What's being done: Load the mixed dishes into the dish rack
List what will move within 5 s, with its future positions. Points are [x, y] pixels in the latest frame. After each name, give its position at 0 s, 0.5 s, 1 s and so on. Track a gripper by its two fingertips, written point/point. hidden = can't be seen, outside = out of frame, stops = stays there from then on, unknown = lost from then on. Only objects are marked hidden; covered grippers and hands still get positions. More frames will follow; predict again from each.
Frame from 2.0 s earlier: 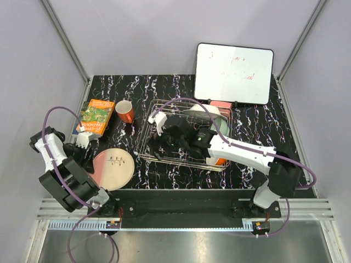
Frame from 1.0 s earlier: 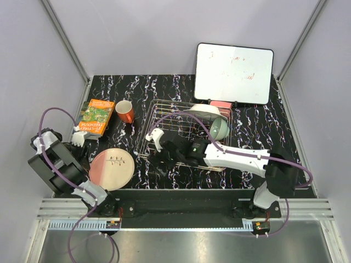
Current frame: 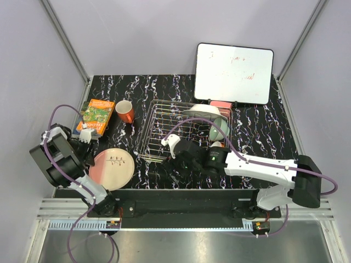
pink and cream plate: [112, 169] [112, 169] [113, 170] [115, 170] [113, 170] [111, 170] [109, 167] [109, 164] [109, 163] [112, 164] [114, 168]
robot's left gripper: [87, 162]/[94, 164] [93, 159]/[99, 161] [98, 159]/[99, 159] [98, 161]/[98, 161] [96, 161]/[96, 161] [94, 153]/[94, 153] [98, 150]/[98, 150] [99, 142]/[99, 142] [103, 142]/[103, 142] [106, 143]/[106, 143] [106, 141]/[106, 141]
robot's right gripper: [169, 176]/[180, 164] [177, 182]/[189, 169] [175, 180]/[186, 167] [166, 176]/[176, 162] [155, 172]/[164, 156] [126, 166]/[130, 147] [114, 164]/[117, 144] [113, 163]/[115, 144] [110, 155]/[114, 138] [109, 154]/[112, 137] [115, 158]/[118, 143]

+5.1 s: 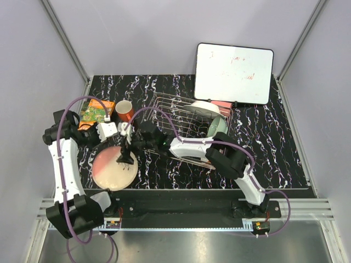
robot's left gripper: [107, 140]/[107, 140] [107, 136]/[107, 136] [103, 146]/[109, 156] [102, 154]/[110, 162] [101, 156]/[107, 161] [104, 158]/[104, 158] [104, 153]/[104, 153] [104, 152]/[104, 152] [104, 150]/[104, 150] [107, 147]/[107, 147] [108, 146]/[108, 146]
robot's right gripper: [117, 161]/[119, 146] [125, 171]/[128, 158] [132, 169]/[136, 155] [136, 172]/[140, 157] [136, 170]/[140, 155] [136, 170]/[140, 155] [134, 170]/[138, 154] [128, 166]/[132, 147] [122, 159]/[126, 140] [121, 163]/[124, 146] [120, 162]/[121, 157]

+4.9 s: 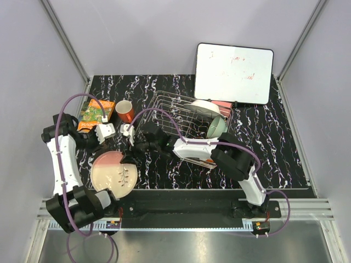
robot's left gripper: [108, 146]/[108, 146] [106, 145]/[106, 145] [100, 160]/[104, 165] [100, 166]/[105, 172] [106, 170]/[106, 171] [102, 164]/[102, 164] [100, 160]/[107, 171] [102, 161]/[110, 169] [85, 154]/[95, 161] [89, 156]/[99, 164] [94, 157]/[101, 164]
robot's right gripper: [121, 162]/[122, 155] [120, 166]/[122, 157] [135, 175]/[139, 165] [130, 171]/[134, 162] [127, 170]/[130, 163] stops

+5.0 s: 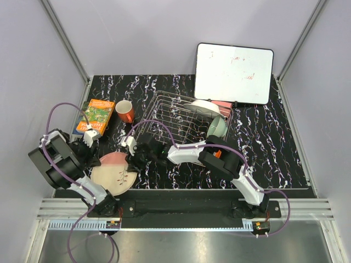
robot's left gripper: [94, 157]/[101, 164] [99, 163]/[102, 166] [101, 165]/[101, 165] [102, 163]/[102, 163] [103, 157]/[103, 157] [104, 155]/[104, 155] stops
robot's right gripper: [129, 171]/[131, 164] [129, 171]/[131, 164] [129, 170]/[131, 163] [128, 172]/[131, 164] [126, 168]/[129, 161] [123, 167]/[125, 162] [125, 165]/[128, 156] [125, 161]/[128, 151] [125, 165]/[128, 157] [123, 168]/[125, 163] [124, 166]/[124, 165]

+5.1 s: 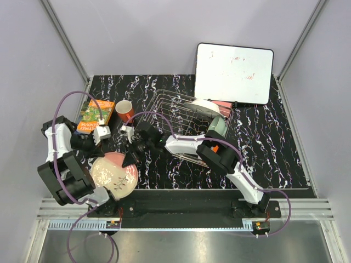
pink and cream plate: [114, 175] [124, 177] [140, 141] [162, 127] [184, 122] [196, 122] [195, 125] [193, 128] [194, 132] [195, 132] [195, 138]
robot's left gripper: [105, 154]/[105, 155] [87, 120]/[97, 133] [106, 122]/[115, 131] [132, 115]/[140, 122] [141, 119]/[150, 126] [140, 129]/[149, 136] [139, 131]/[148, 139] [138, 130]/[147, 139] [138, 132]/[147, 141] [136, 133]/[145, 143] [136, 138]/[145, 148]
robot's right gripper: [124, 166]/[124, 165] [132, 166]/[133, 165] [149, 135]/[150, 133] [181, 116]/[182, 114] [201, 118]/[202, 116] [203, 122]/[204, 120] [203, 124]/[205, 123] [199, 126]/[200, 124] [198, 129]/[199, 127] [203, 132]/[211, 123] [211, 120]/[227, 111]

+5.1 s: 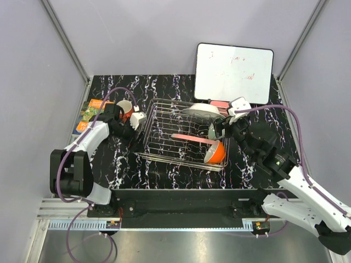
pink and cream plate: [195, 139] [190, 147] [187, 151] stops
wire dish rack: [184, 134] [181, 141] [177, 146] stops
orange mug: [125, 111] [125, 111] [125, 111] [125, 111] [125, 111] [125, 111] [125, 111] [125, 111] [131, 86] [143, 98] [146, 100]
white deep plate: [203, 111] [195, 116] [190, 120] stops
green bowl: [217, 129] [212, 133] [208, 135] stops
orange and white bowl: [214, 152] [212, 156] [210, 160] stops
robot's left gripper: [136, 140]/[144, 151] [133, 153]/[140, 165] [130, 162]/[135, 175] [117, 110]/[129, 124] [119, 105]/[132, 112] [125, 105]/[139, 111] [128, 109]/[136, 112] [132, 114]/[134, 114] [135, 85]/[137, 86] [146, 102]/[146, 103] [149, 103]/[149, 104]
robot's right gripper: [211, 117]/[228, 108] [208, 115]/[226, 108] [210, 104]/[229, 102] [208, 103]/[227, 101] [212, 107]/[230, 106] [211, 108]/[228, 108] [212, 109]/[229, 108] [210, 110]/[226, 109] [191, 104]/[208, 102] [168, 100]/[174, 101] [161, 101]/[161, 105]

